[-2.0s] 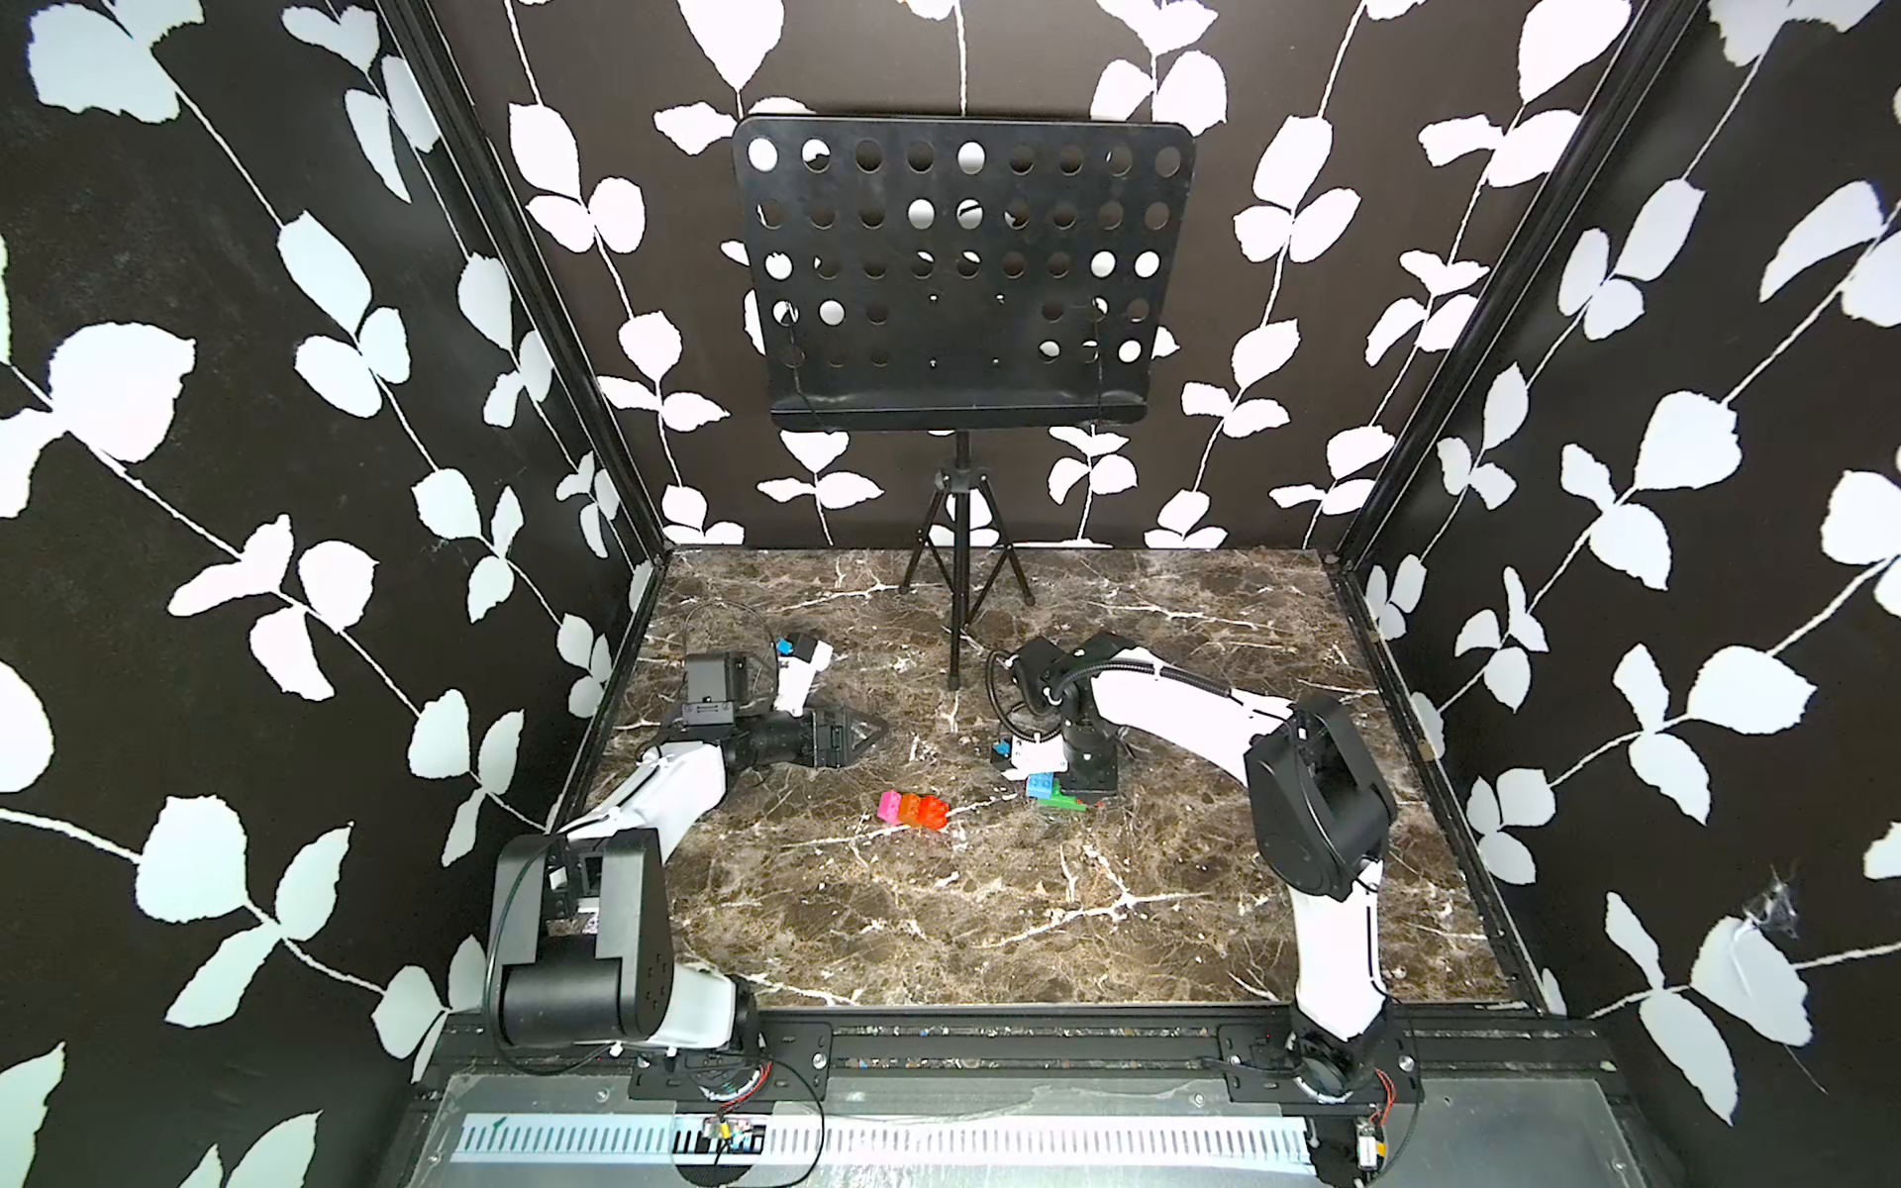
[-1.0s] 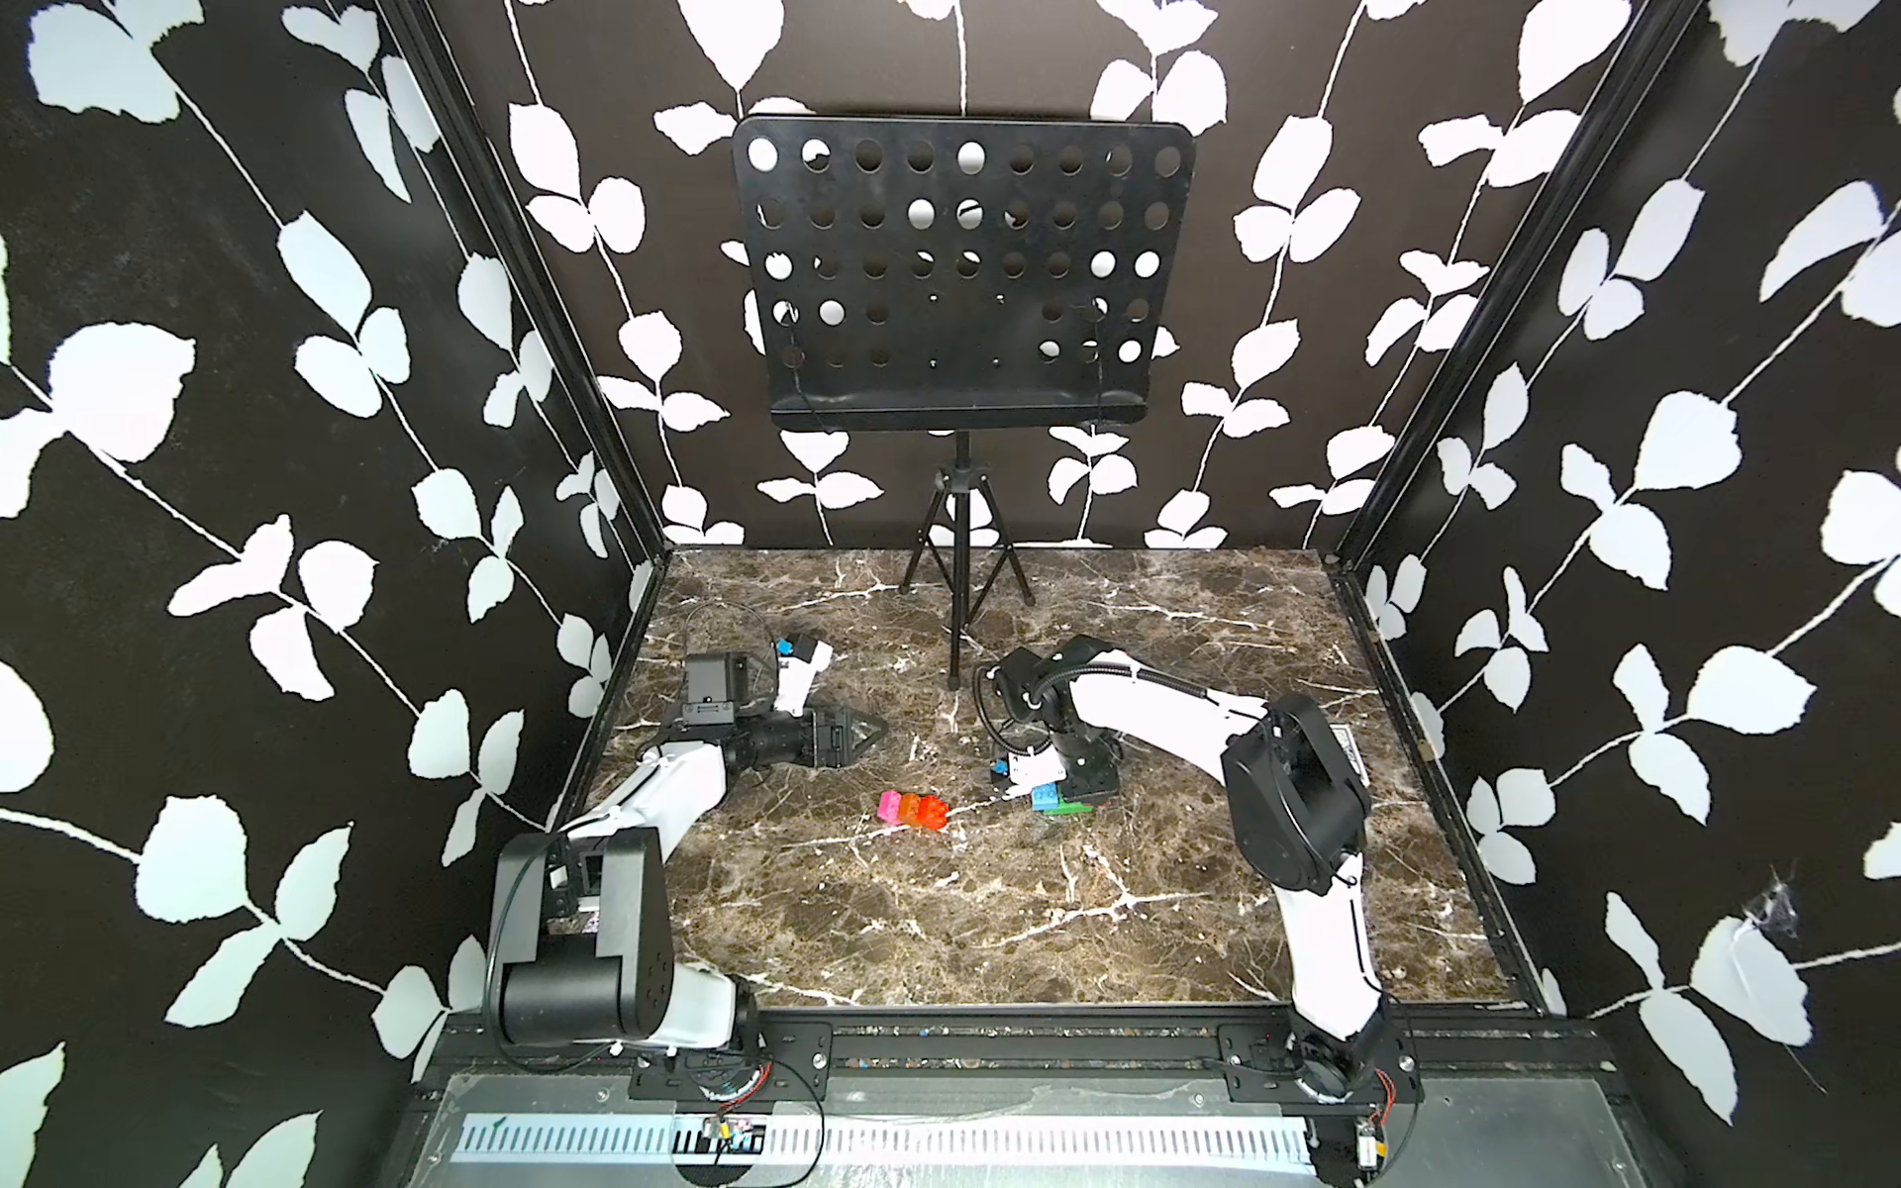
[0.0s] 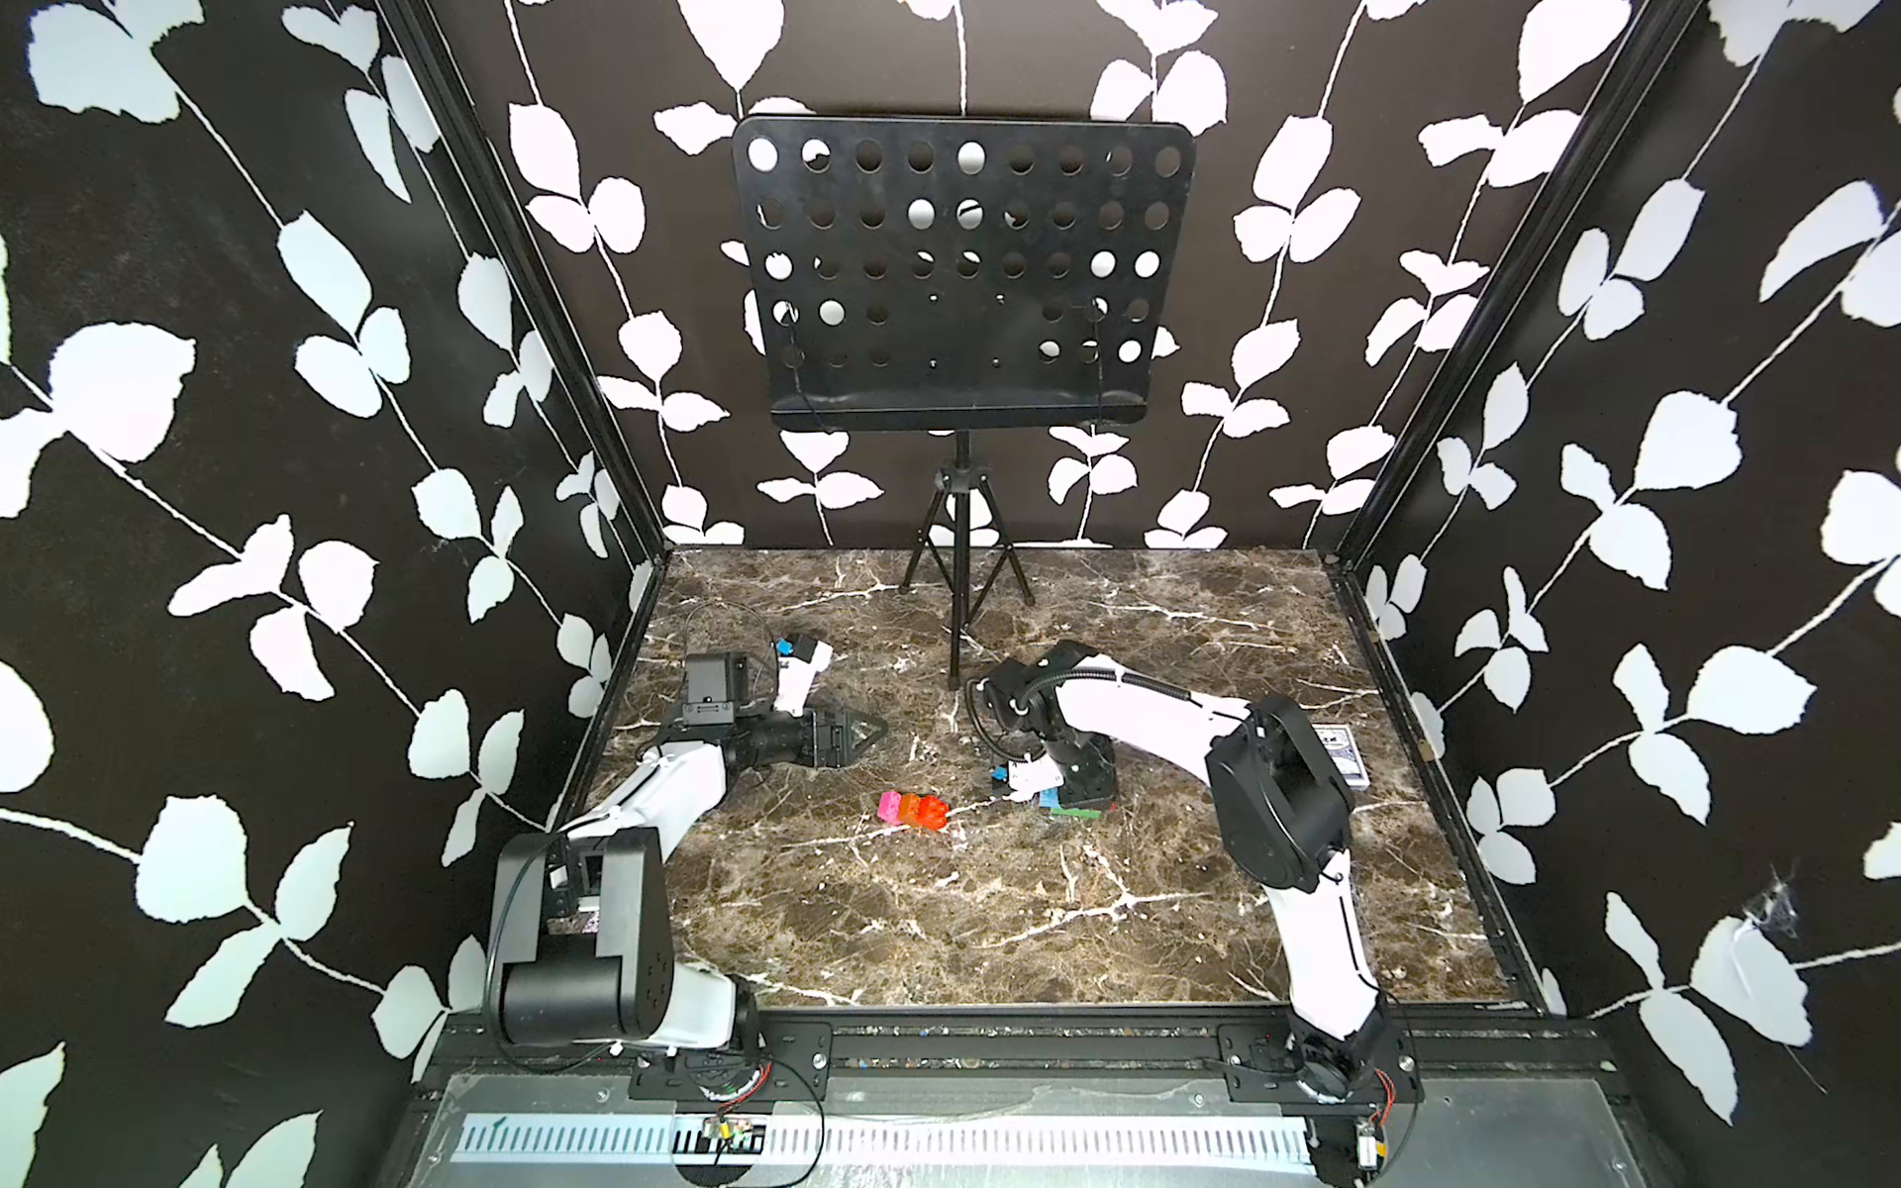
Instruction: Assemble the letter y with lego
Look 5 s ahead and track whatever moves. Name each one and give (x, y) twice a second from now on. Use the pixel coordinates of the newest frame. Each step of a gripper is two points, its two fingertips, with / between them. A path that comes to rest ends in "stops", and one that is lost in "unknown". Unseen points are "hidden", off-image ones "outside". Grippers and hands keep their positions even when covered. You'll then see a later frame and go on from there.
pink, orange and red lego piece: (912, 808) (912, 808) (912, 808) (912, 808) (940, 801) (980, 791) stops
blue, green and red lego piece: (1075, 802) (1080, 802) (1130, 806) (1149, 805) stops
robot's left gripper: (847, 722)/(884, 726) (847, 722)/(884, 726) (871, 739)/(910, 745) (859, 792)/(902, 773) (907, 819)/(948, 802) (967, 815)/(1010, 808) (935, 803)/(976, 798) stops
robot's right gripper: (1102, 807)/(1101, 789) (1109, 809)/(1110, 792) (1166, 820)/(1171, 804) (1149, 786)/(1169, 754) (1107, 751)/(1145, 740) (1096, 753)/(1130, 756) (1031, 735)/(1059, 743) (1017, 747)/(1046, 758) (1011, 754)/(1040, 765) stops

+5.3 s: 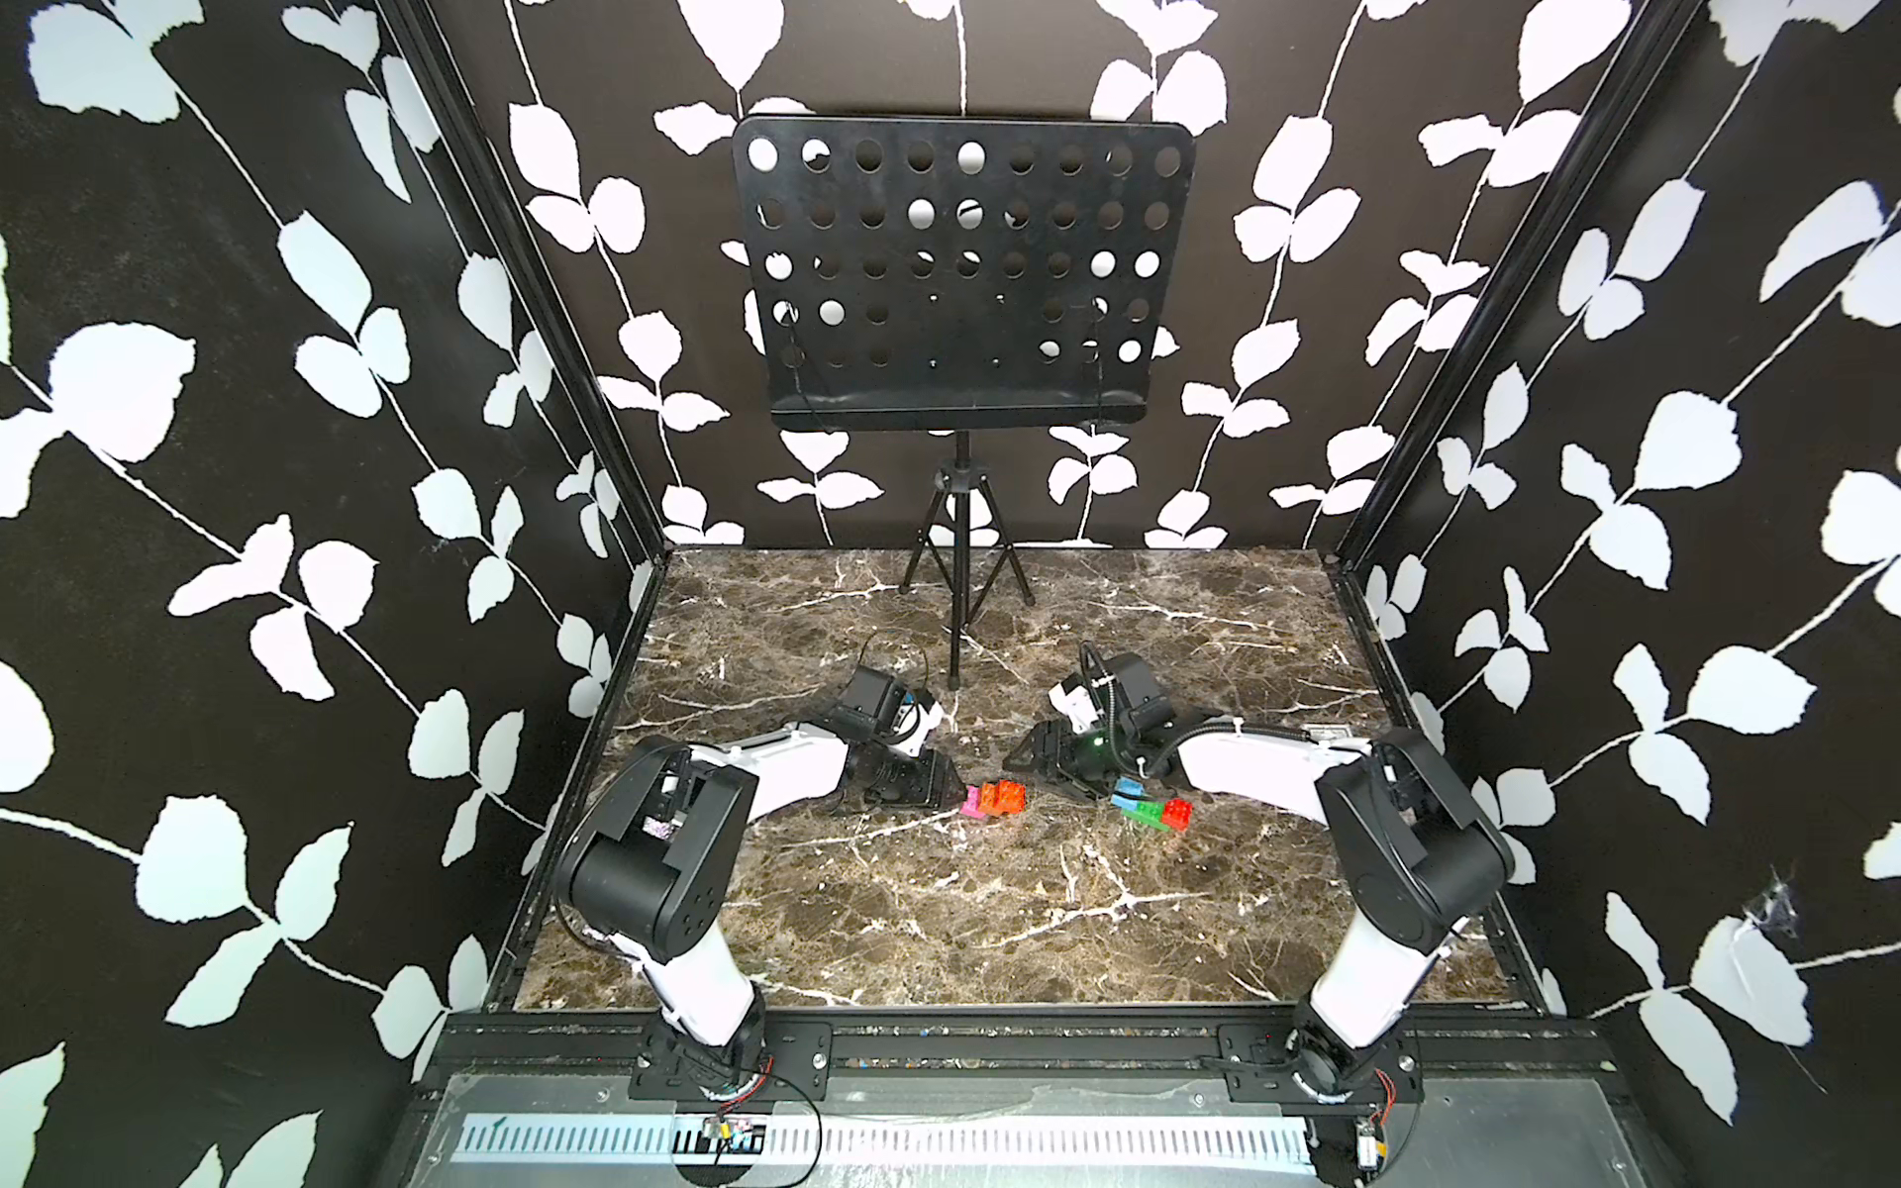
robot's right gripper: (1006, 766)/(1033, 784) (988, 772)/(1014, 790) (983, 769)/(1009, 788) (982, 767)/(1008, 786) (981, 768)/(1006, 787) (980, 769)/(1005, 788) (1026, 731)/(1053, 741) (1141, 785)/(1169, 764) (1148, 811)/(1166, 785) (1138, 818)/(1153, 793) (1145, 821)/(1157, 801)

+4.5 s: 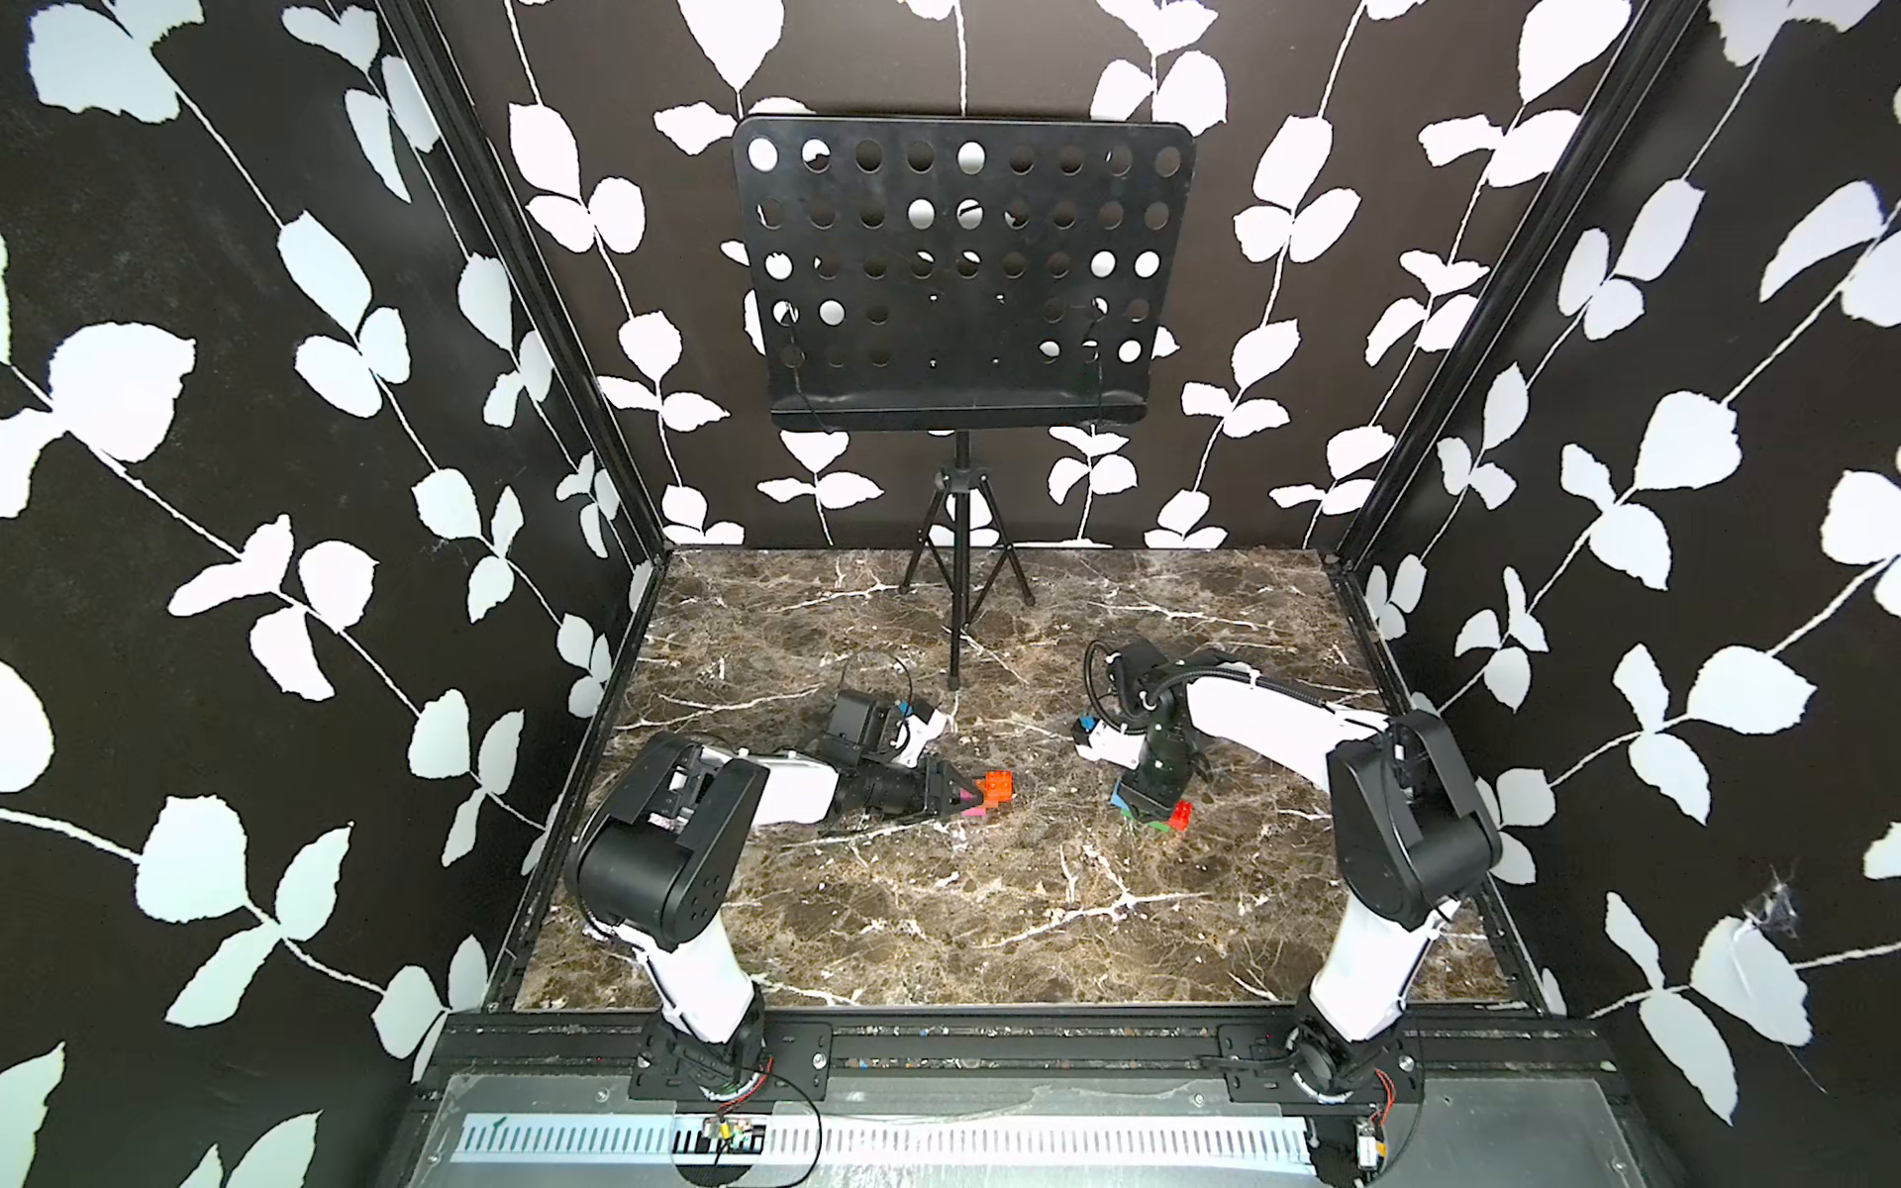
blue, green and red lego piece: (1150, 805) (1150, 805) (1108, 797) (1067, 790) (1032, 784) (1025, 781) (1033, 779) (1049, 751) (1038, 746) (1023, 756) (1022, 757)
robot's right gripper: (1138, 818)/(1153, 793) (1145, 821)/(1157, 801) (1111, 782)/(1122, 765) (1046, 779)/(1065, 773) (1016, 786)/(1034, 784) (1008, 784)/(1025, 784) (1010, 787)/(1027, 785) (1040, 747)/(1056, 734) (1031, 758)/(1039, 738) (1023, 775)/(1028, 755) (1025, 783)/(1028, 763)

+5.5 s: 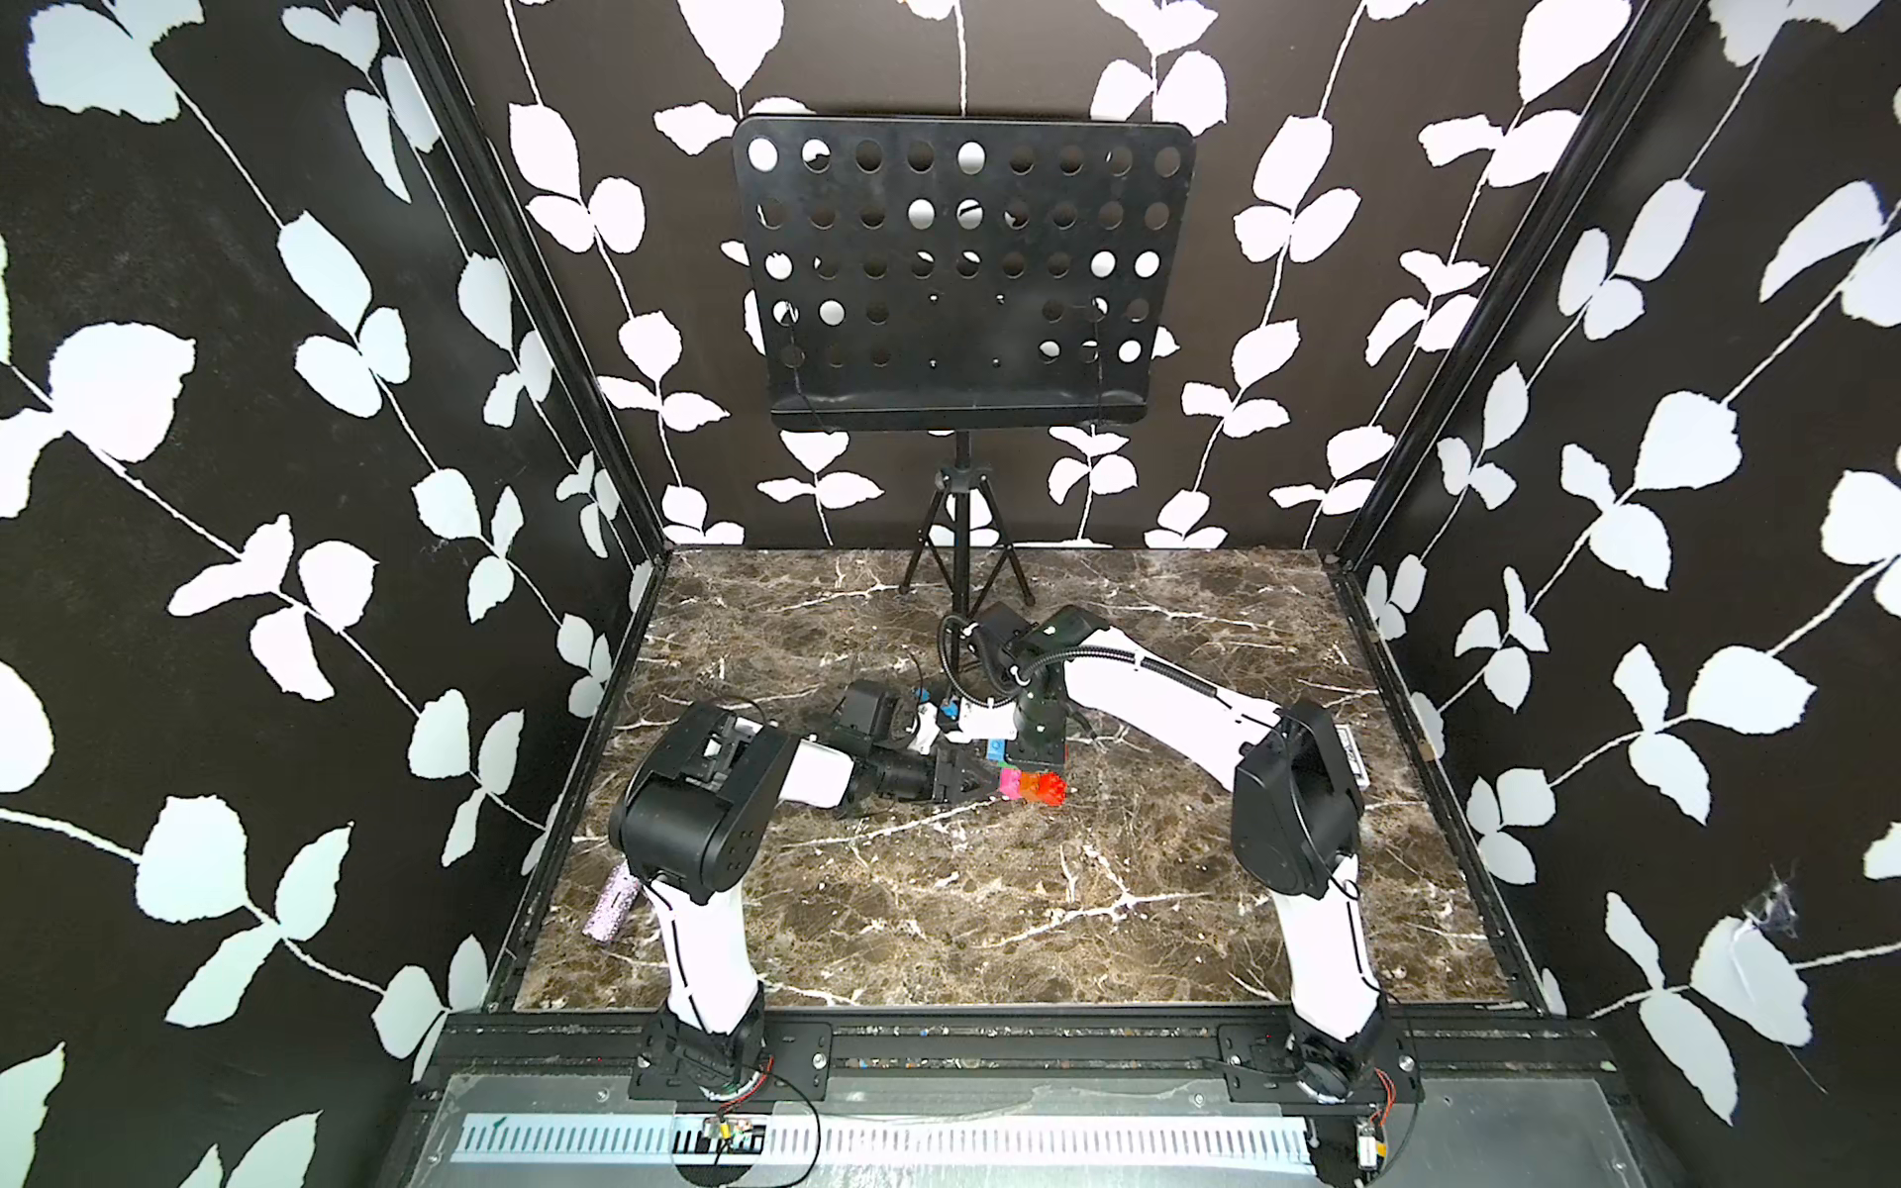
blue, green and red lego piece: (1022, 754) (1060, 772) (1099, 790) (1092, 788) (1083, 786) (1064, 782) stops
robot's right gripper: (1026, 769)/(1028, 747) (1080, 759)/(1094, 745) (1090, 793)/(1109, 790) (1085, 794)/(1104, 794) (1072, 788)/(1090, 791) (1048, 787)/(1065, 790) stops

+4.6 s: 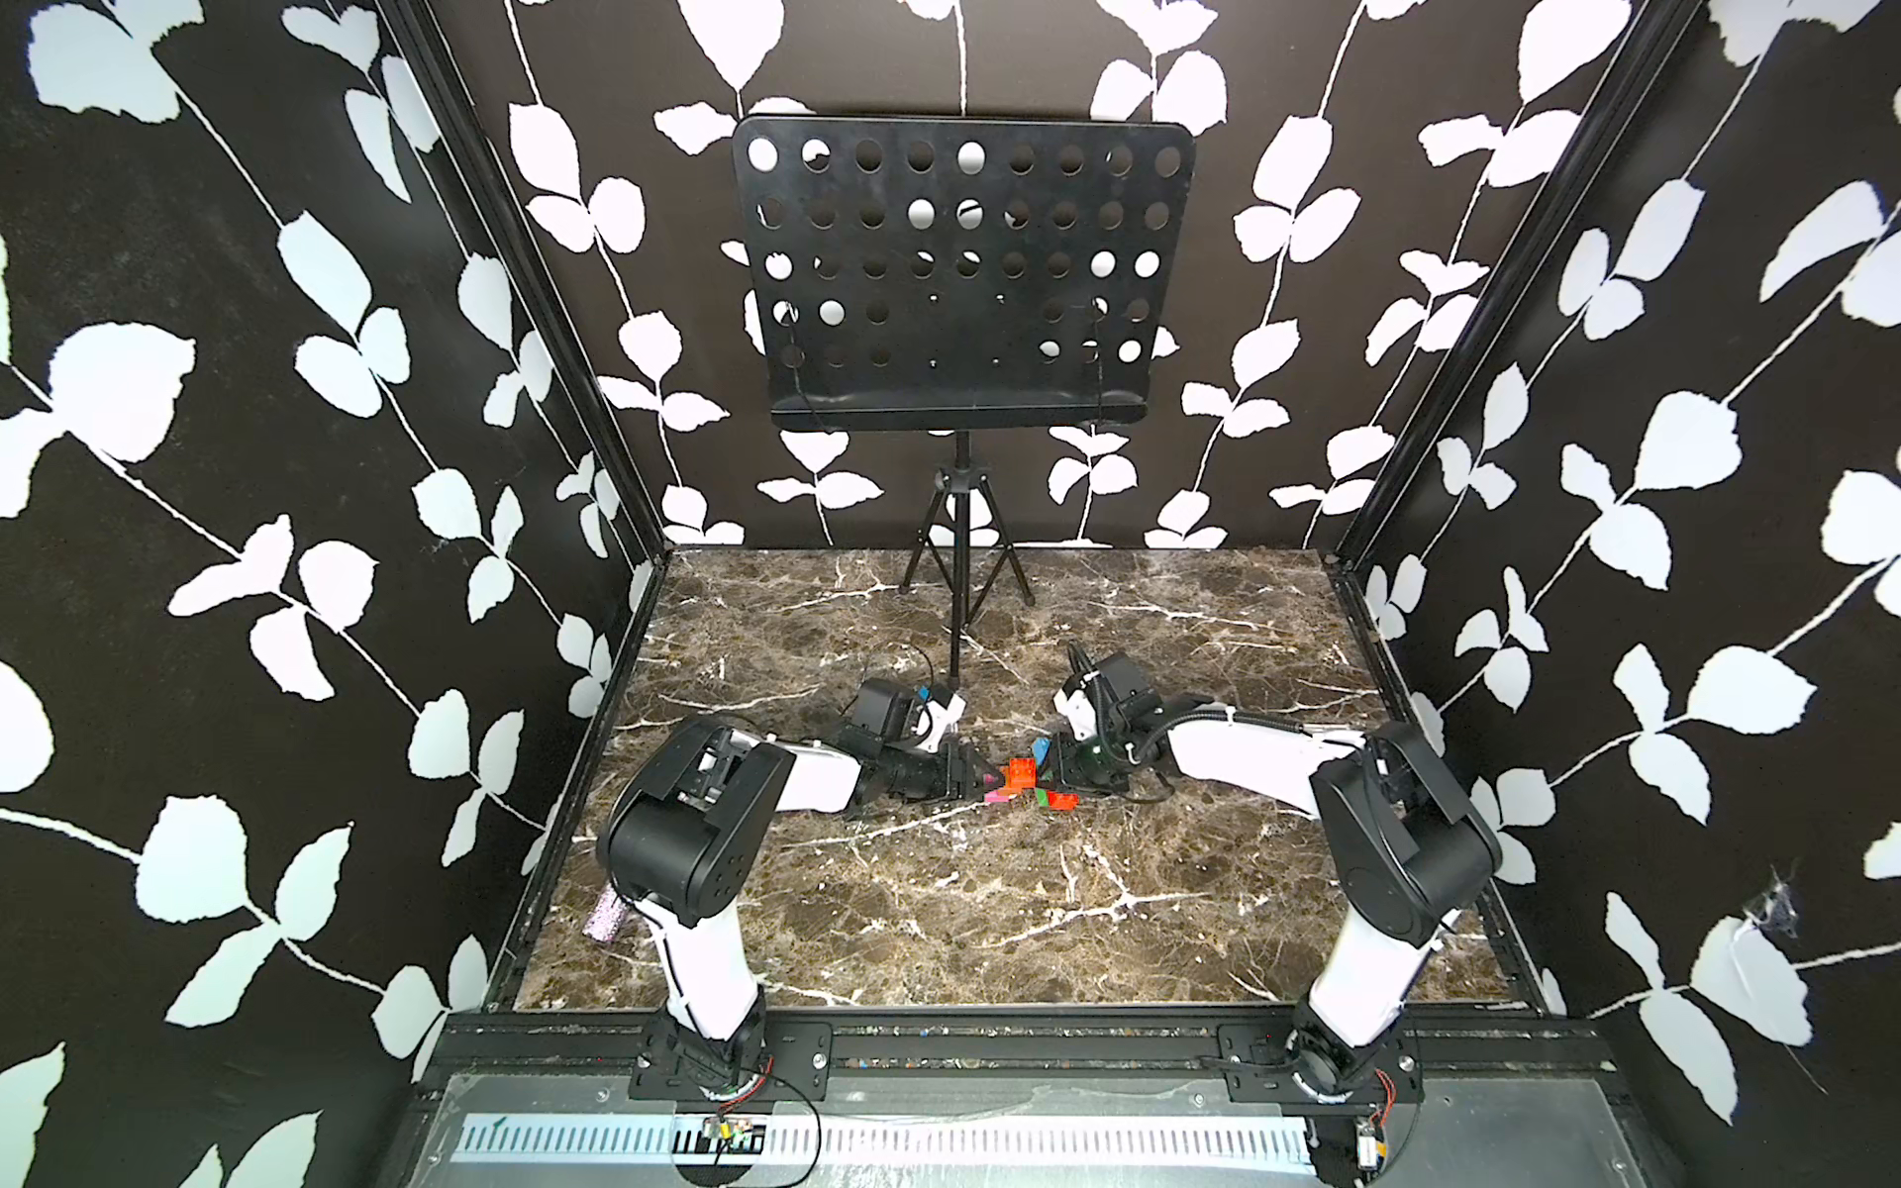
pink, orange and red lego piece: (1010, 781) (1010, 781) (1012, 779) (1015, 776) hidden (1034, 745) (1034, 745) (1043, 760) stops
blue, green and red lego piece: (1051, 775) (1054, 778) (1048, 761) (1042, 743) (1036, 744) (1066, 720) (1112, 710) (1134, 719) (1136, 727) (1133, 738) (1132, 748)
robot's left gripper: (979, 788)/(1003, 782) (982, 788)/(1003, 785) (983, 787)/(1003, 785) (989, 786)/(1008, 784) (991, 786)/(1009, 785) (989, 779)/(1014, 776) (1004, 707)/(1038, 705) (1046, 738)/(1076, 739) (1064, 739)/(1093, 742) (995, 763)/(1028, 758) (999, 769)/(1036, 763)
robot's right gripper: (1037, 782)/(1053, 785) (1040, 785)/(1057, 787) (1054, 728)/(1072, 723) (1046, 753)/(1054, 735) (1037, 763)/(1041, 743) (1053, 736)/(1061, 719) (1116, 715)/(1132, 710) (1127, 726)/(1144, 723) (1126, 735)/(1143, 734) (1120, 744)/(1136, 747) (1119, 749)/(1136, 751)

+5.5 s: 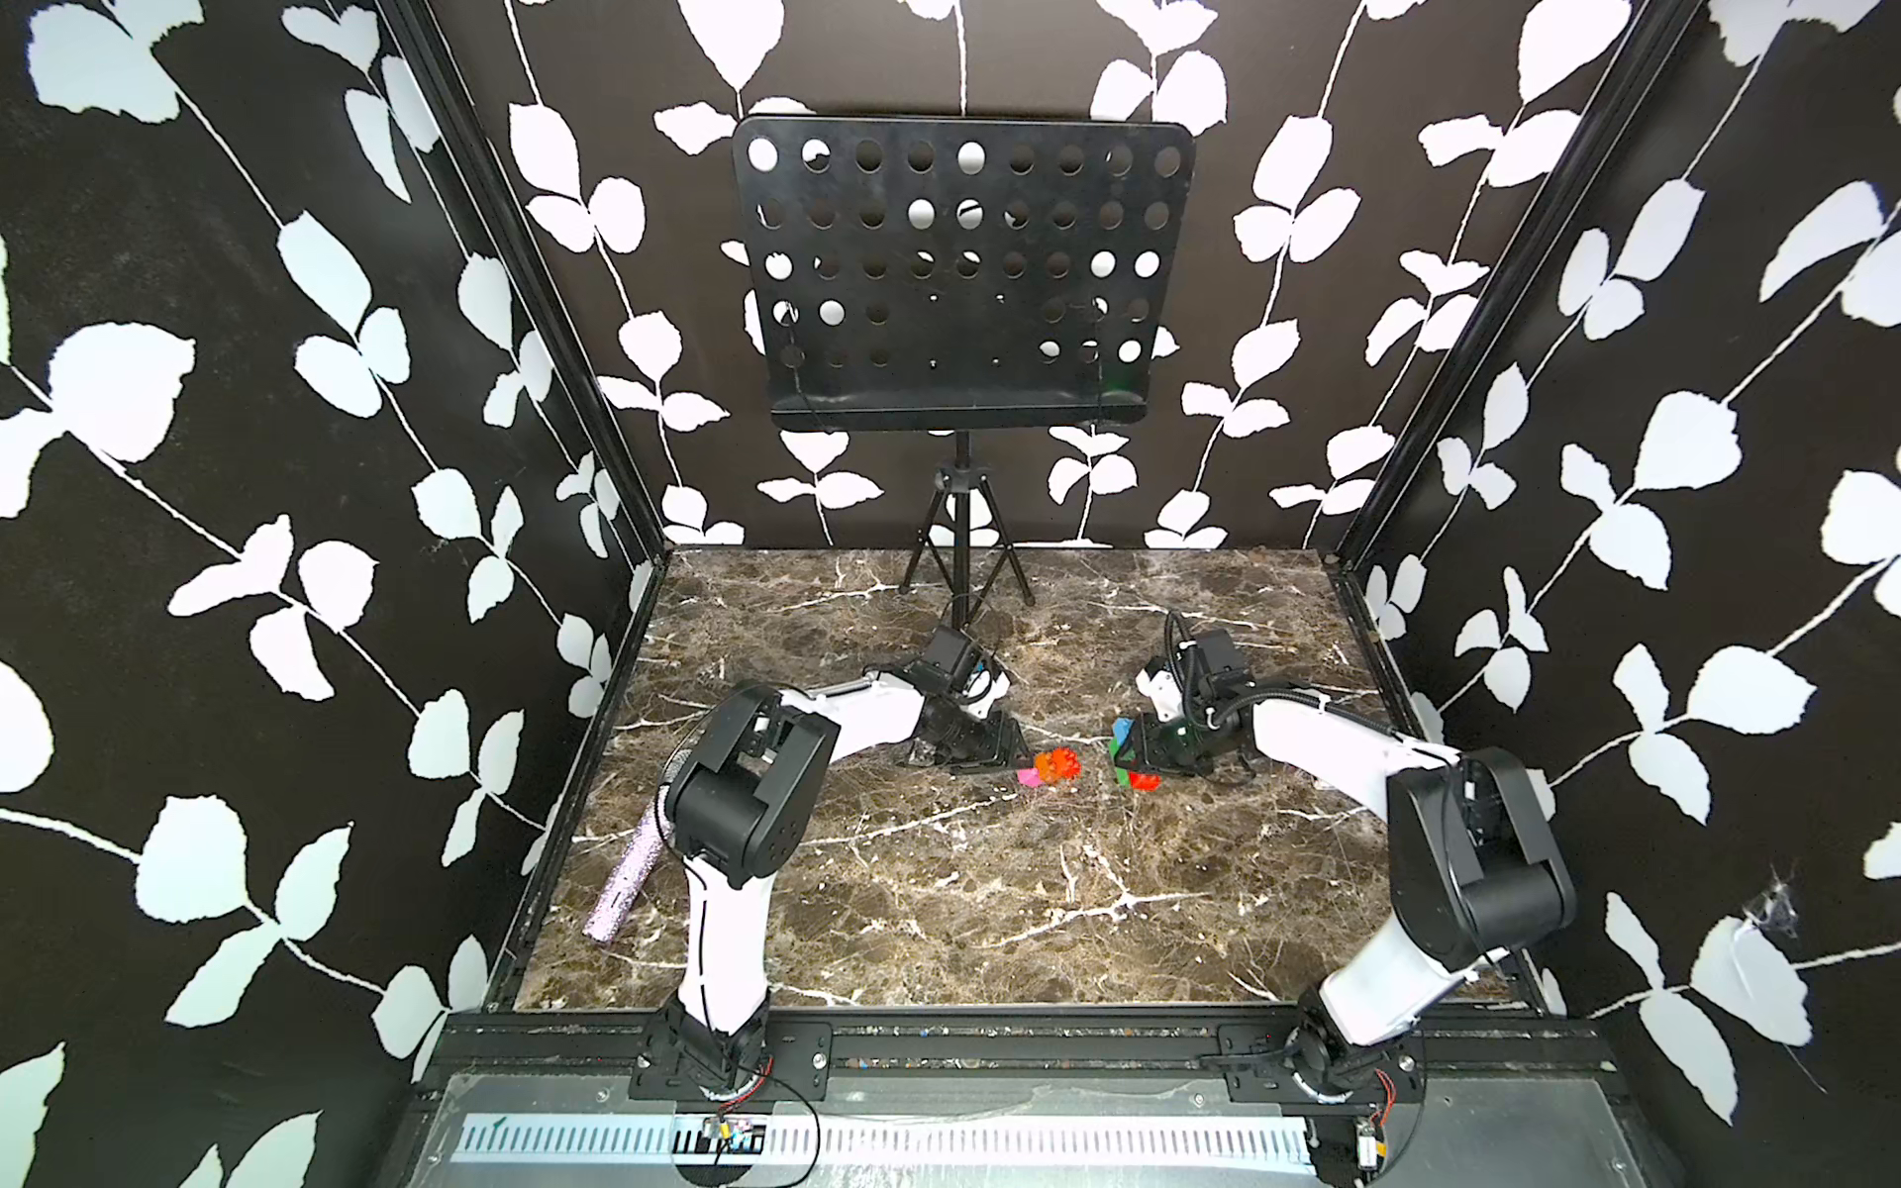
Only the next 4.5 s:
pink, orange and red lego piece: (1049, 769) (1041, 759) (1021, 740) (1018, 730) (1029, 741) (1040, 751) stops
blue, green and red lego piece: (1132, 757) (1127, 762) (1115, 748) (1097, 727) (1116, 736) (1135, 745) (1130, 740) (1122, 742) stops
robot's left gripper: (1002, 768)/(1031, 764) (1001, 770)/(1027, 769) (999, 770)/(1020, 770) (991, 762)/(1017, 768) (979, 719)/(1018, 724) (1042, 732)/(1074, 738) (1021, 735)/(1056, 738) (991, 771)/(1028, 764) (992, 764)/(1025, 754) (989, 763)/(1016, 753)
robot's right gripper: (1118, 760)/(1135, 763) (1116, 763)/(1133, 768) (1103, 755)/(1119, 760) (1074, 712)/(1090, 716) (1098, 727)/(1113, 732) (1121, 743)/(1137, 748) (1113, 740)/(1129, 746) (1106, 740)/(1121, 746) stops

